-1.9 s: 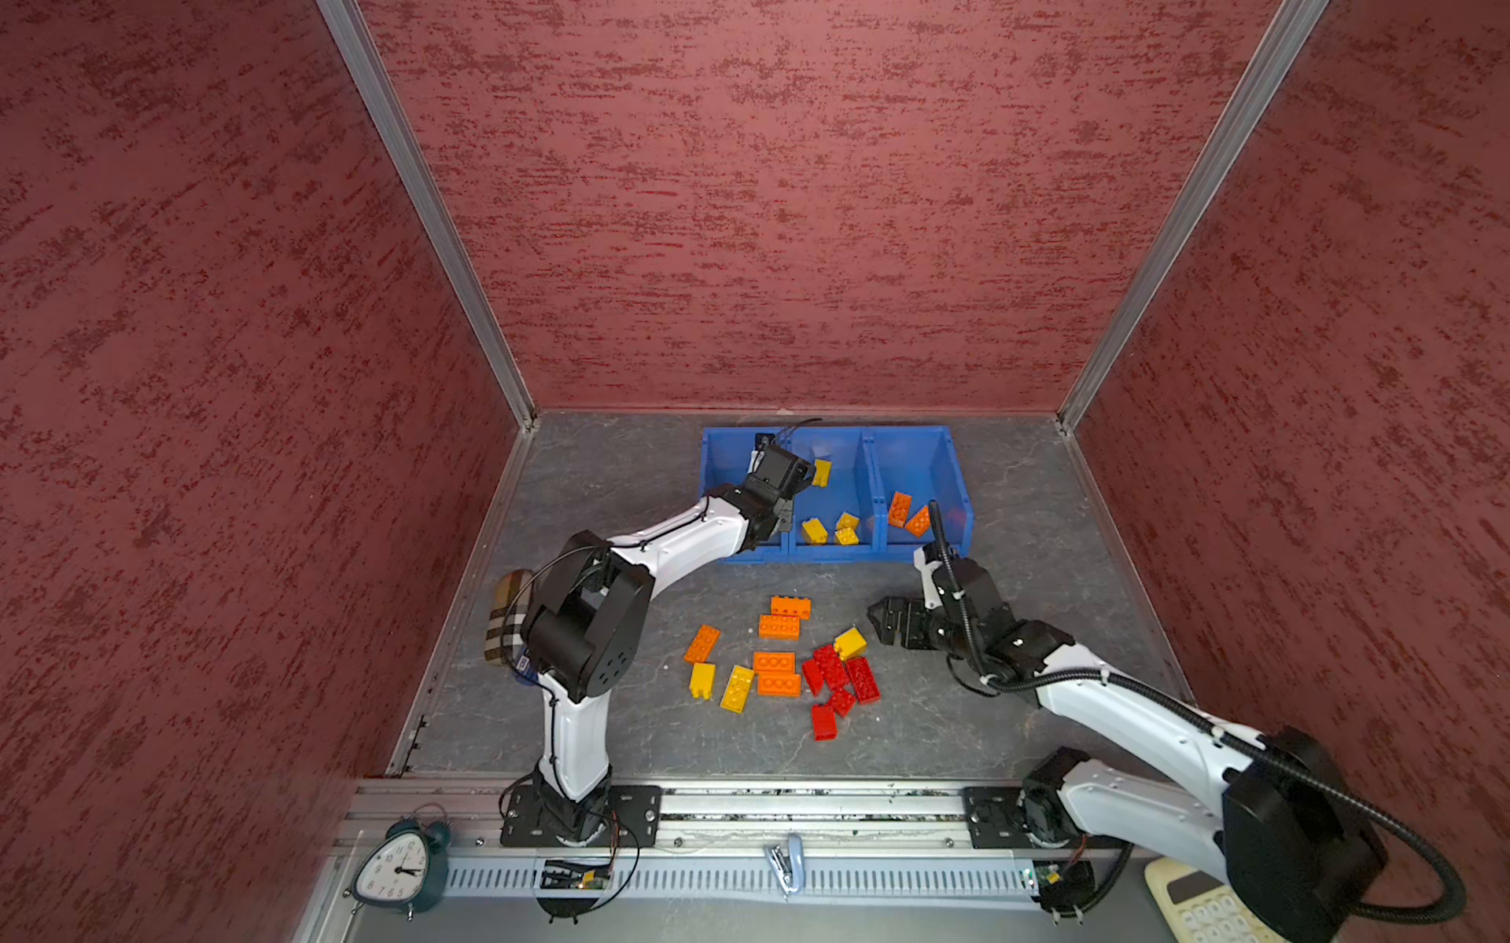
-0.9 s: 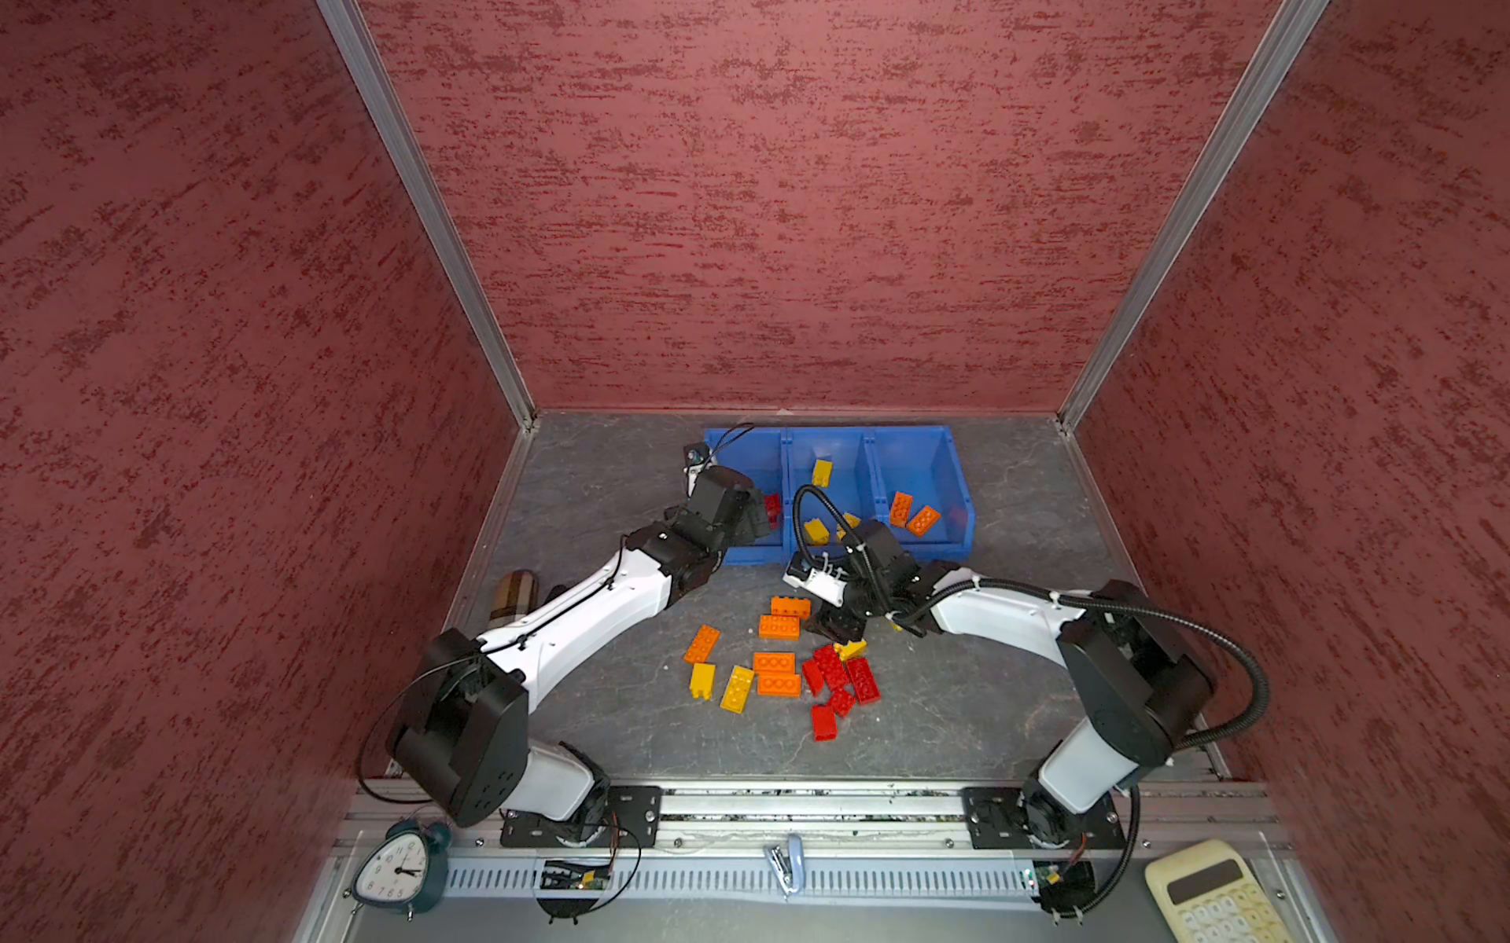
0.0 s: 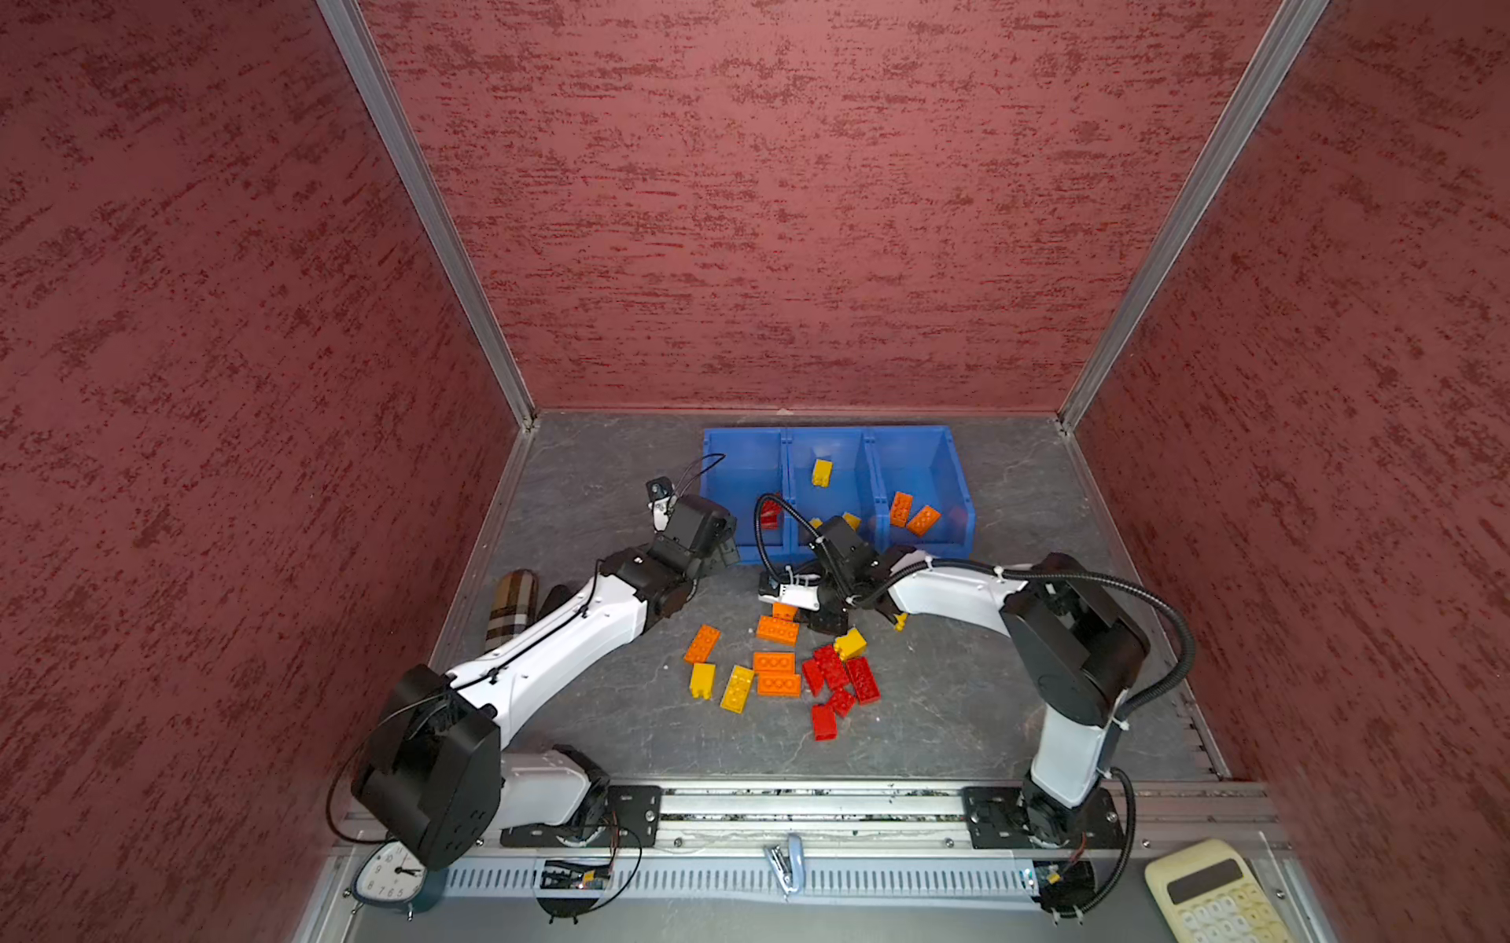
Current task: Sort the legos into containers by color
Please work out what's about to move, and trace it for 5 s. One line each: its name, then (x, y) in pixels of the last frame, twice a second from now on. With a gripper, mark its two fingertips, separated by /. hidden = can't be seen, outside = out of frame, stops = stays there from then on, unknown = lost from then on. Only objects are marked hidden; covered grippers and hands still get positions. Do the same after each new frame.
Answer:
orange lego brick: (788, 606) (870, 529) (913, 477) (900, 477) stops
orange lego brick: (776, 629) (776, 629) (776, 629) (776, 629) (776, 629) (784, 614) (802, 576) (820, 538) (905, 487) (918, 492) (913, 500)
robot's left gripper: (662, 550)/(719, 535) (695, 553)/(753, 547) (714, 549)/(773, 546) (715, 581)/(773, 586) (702, 584)/(761, 581) (644, 615)/(699, 590) (630, 629)/(684, 599) (656, 612)/(713, 594) (723, 618)/(780, 630) (725, 649)/(763, 660) (725, 662)/(757, 673)
robot's right gripper: (798, 618)/(799, 606) (892, 526)/(903, 520) (910, 479)/(922, 479) (895, 478)/(924, 481) (841, 526)/(877, 514) (770, 636)/(789, 601) (775, 639)/(784, 618) (811, 561)/(824, 546) (927, 495)/(945, 495) (918, 471)/(943, 472) (904, 467)/(944, 465)

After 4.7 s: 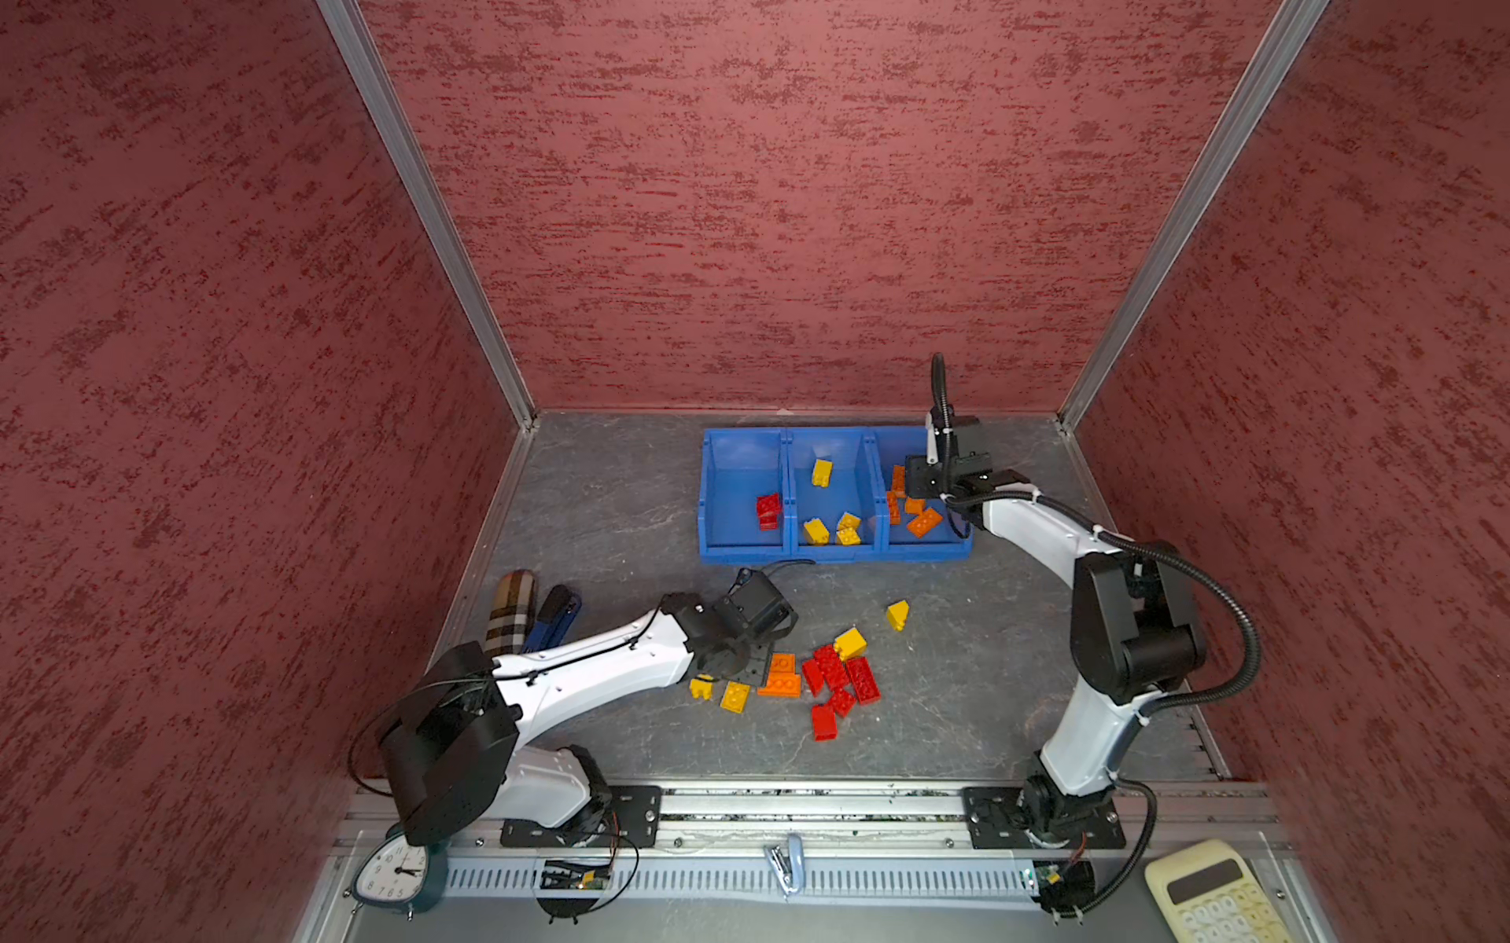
long yellow lego brick: (736, 688) (736, 688) (736, 688) hidden hidden hidden hidden hidden (842, 483) stops
robot's left gripper: (725, 652)/(761, 663) (722, 671)/(751, 682) (730, 679)/(747, 685) (753, 602)/(771, 605) (827, 499)/(844, 502) (837, 463)/(862, 467) (833, 473)/(884, 482) (815, 478)/(870, 486) (815, 499)/(866, 506) stops
robot's right gripper: (908, 469)/(941, 469) (902, 461)/(956, 460) (931, 466)/(988, 473) (910, 488)/(962, 486) (917, 486)/(969, 489) (920, 494)/(972, 499) (908, 548)/(954, 552) (883, 609)/(925, 607) (880, 616)/(913, 613) (884, 607)/(902, 605) (844, 537)/(860, 534)

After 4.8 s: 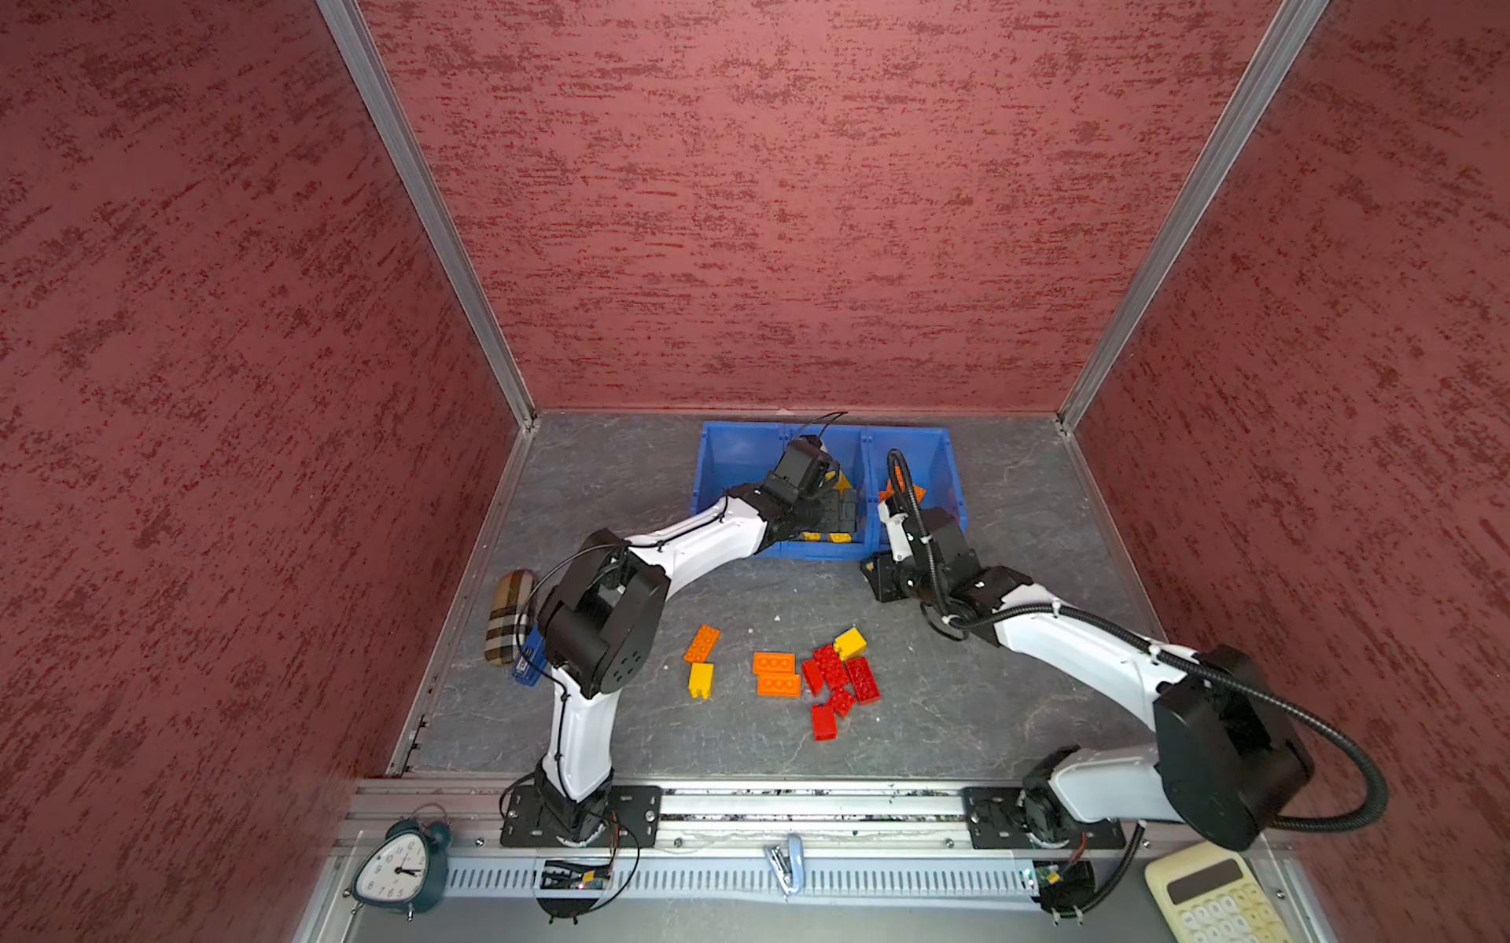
orange lego brick: (701, 644) (701, 644) (701, 644) (701, 644) (706, 642) (740, 631) (819, 584) (902, 512) (937, 494) (932, 517) (930, 526)
robot's left gripper: (804, 504)/(854, 508) (748, 503)/(805, 501) (664, 604)/(725, 596) (684, 642)/(722, 643) (691, 645)/(720, 647) (732, 623)/(749, 624) (801, 608)/(817, 611) (886, 520)/(902, 523) (922, 483)/(938, 488) (902, 491)/(951, 516) (833, 582)/(872, 627)
robot's right gripper: (861, 566)/(877, 563) (824, 510)/(841, 507) (805, 495)/(845, 488) (815, 517)/(864, 512) (818, 510)/(868, 505) (831, 512)/(882, 506) (853, 541)/(906, 534) (947, 530)/(998, 552) (955, 536)/(1007, 557) (950, 550)/(1003, 568) (945, 558)/(998, 577)

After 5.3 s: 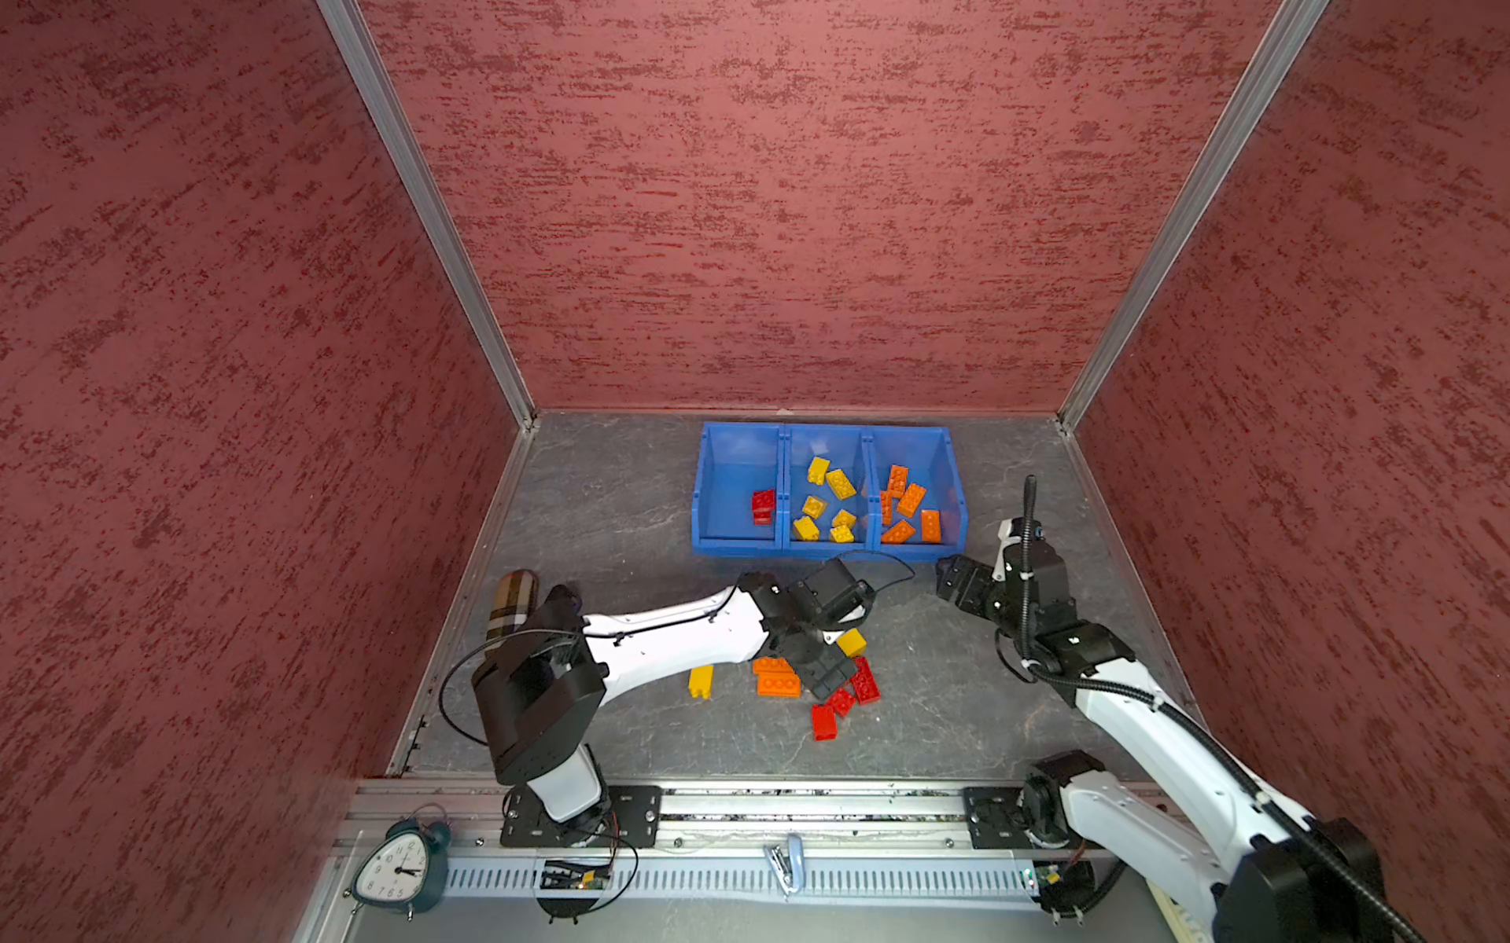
robot's left gripper: (804, 631)/(837, 677) (793, 648)/(818, 695) (798, 658)/(815, 696) (803, 656)/(819, 692) (807, 654)/(819, 680) (767, 528)/(790, 544) (738, 471)/(762, 474) (730, 489)/(765, 494) (745, 518)/(789, 531) (811, 663)/(841, 722) (810, 691)/(824, 747)
robot's right gripper: (938, 563)/(991, 582) (929, 564)/(981, 581) (928, 562)/(979, 579) (928, 562)/(979, 579) (924, 561)/(975, 577) (895, 566)/(943, 576) (876, 581)/(927, 588) (881, 577)/(933, 585) (883, 579)/(935, 587) (892, 582)/(945, 591) (901, 584)/(954, 595)

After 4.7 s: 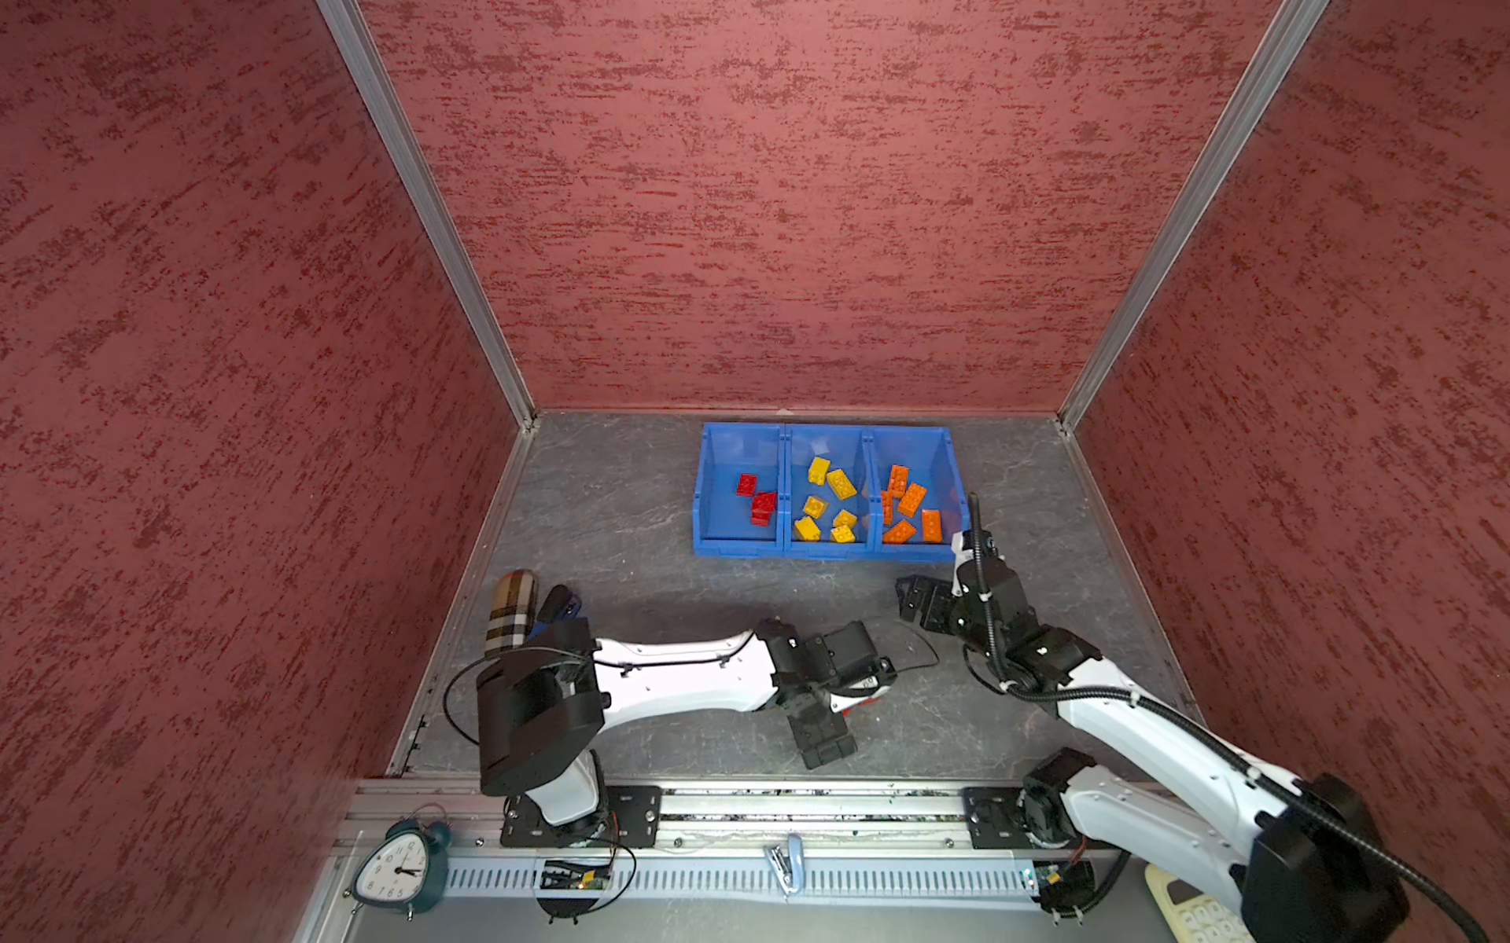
robot's left gripper: (814, 687)/(833, 752) (814, 696)/(825, 743) (810, 691)/(819, 717) (758, 559)/(781, 570) (728, 499)/(750, 498) (747, 515)/(767, 513) (750, 506)/(770, 503) (733, 486)/(753, 482) (725, 507)/(746, 504) (708, 496)/(745, 492) (708, 526)/(766, 527)
robot's right gripper: (898, 583)/(951, 593) (901, 584)/(954, 595) (891, 588)/(942, 594) (850, 596)/(894, 583) (844, 584)/(888, 570) (847, 580)/(891, 568) (848, 580)/(893, 568) (850, 580)/(895, 569) (850, 580)/(895, 569) (850, 580)/(895, 569) (844, 601)/(887, 582)

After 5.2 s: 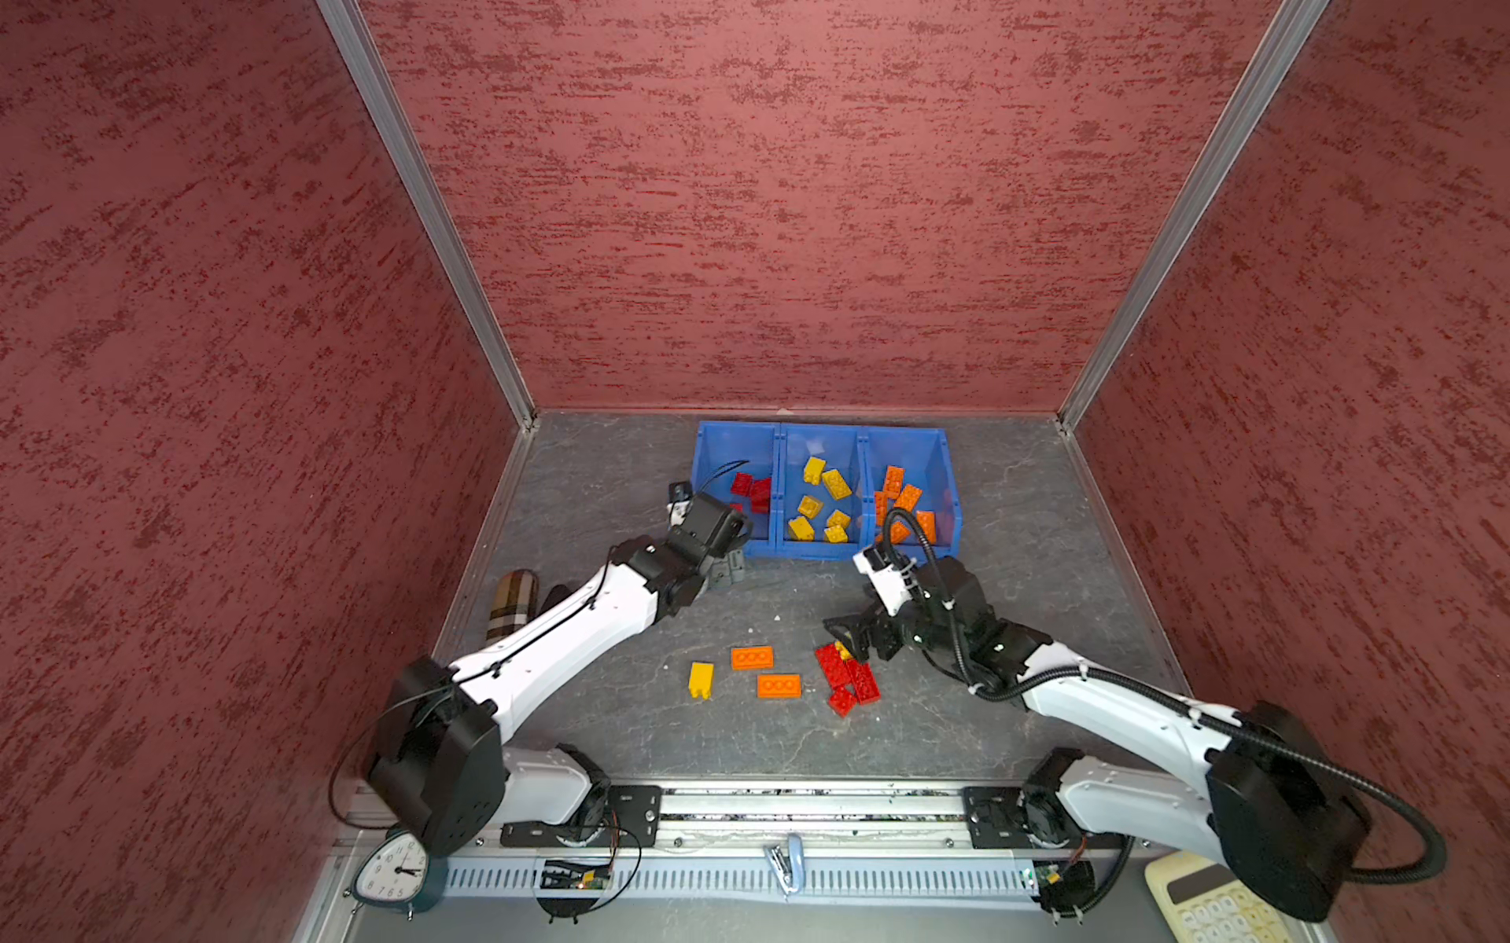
orange lego brick: (779, 686) (779, 686) (786, 671) (807, 627) (874, 566) (909, 520) (890, 510) stops
robot's left gripper: (665, 561)/(725, 555) (589, 621)/(644, 586) (600, 629)/(654, 595) (616, 626)/(673, 600) (641, 607)/(701, 595) (660, 633)/(720, 631) (676, 663)/(718, 665) (695, 678)/(713, 680) (750, 558)/(768, 561) (810, 484)/(826, 489) (803, 452)/(822, 459)
robot's right gripper: (823, 626)/(860, 592) (784, 714)/(787, 668) (779, 709)/(779, 678) (792, 688)/(793, 667) (881, 552)/(897, 544) (901, 512)/(921, 512) (893, 502)/(936, 505) (902, 504)/(955, 507) (927, 503)/(981, 516) (942, 500)/(996, 514) (944, 503)/(999, 516)

